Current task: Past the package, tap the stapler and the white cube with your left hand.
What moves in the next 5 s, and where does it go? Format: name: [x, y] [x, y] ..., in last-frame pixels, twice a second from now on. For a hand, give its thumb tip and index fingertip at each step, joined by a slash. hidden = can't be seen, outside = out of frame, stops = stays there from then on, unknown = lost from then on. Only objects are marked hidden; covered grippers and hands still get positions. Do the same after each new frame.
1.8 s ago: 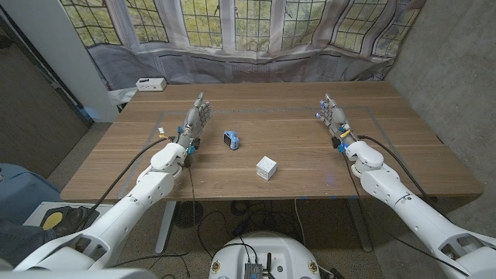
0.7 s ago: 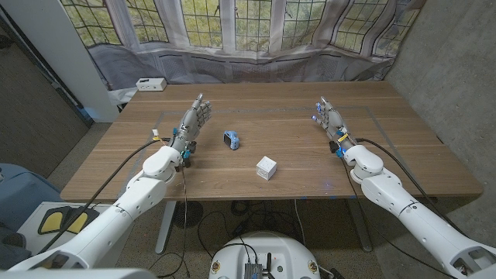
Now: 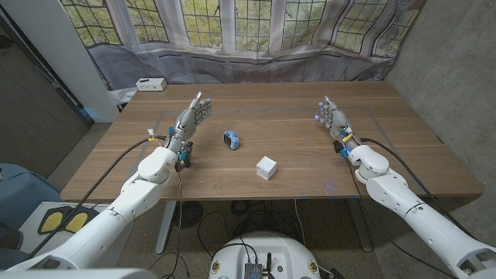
left robot hand: [200, 92]/[210, 100] [201, 91]/[211, 97] [203, 91]/[212, 94] [205, 93]/[212, 93] [207, 98]/[211, 94] [208, 103]/[209, 95] [218, 108]/[214, 95] [227, 112]/[218, 96] [234, 114]/[223, 100] [240, 115]/[228, 106] [244, 117]/[229, 113]

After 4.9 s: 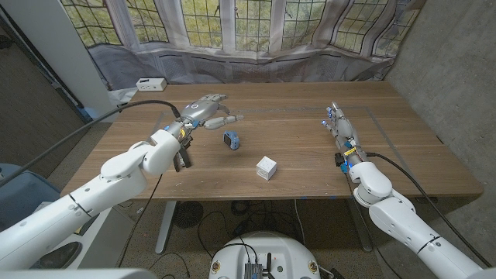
left robot hand: [243, 117]/[229, 112] [245, 119]/[229, 116] [246, 122]/[229, 119] [247, 125]/[229, 122] [248, 128]/[231, 126] [249, 131]/[233, 129] [250, 135]/[235, 131] [250, 136]/[235, 132] stops

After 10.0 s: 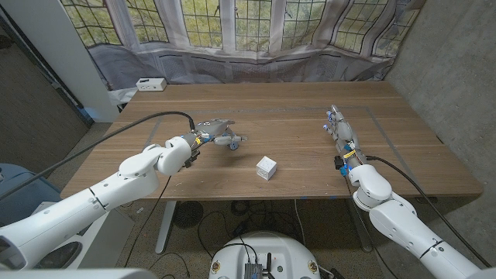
left robot hand: [247, 139]/[234, 137] [247, 138]/[234, 137] [247, 138]/[233, 137] [246, 137]/[234, 134] [246, 136]/[236, 130] [246, 134]/[238, 125] [246, 133]/[239, 118] [246, 130]/[239, 115] [244, 125]/[237, 113] [241, 116]/[235, 108] [235, 105]/[231, 99]

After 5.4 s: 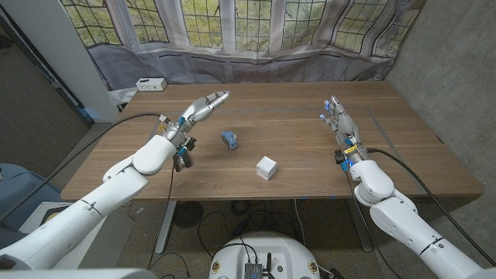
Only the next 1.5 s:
left robot hand: [229, 94]/[228, 92] [211, 84]/[220, 86] [208, 88]/[217, 92] [205, 91]/[213, 98]

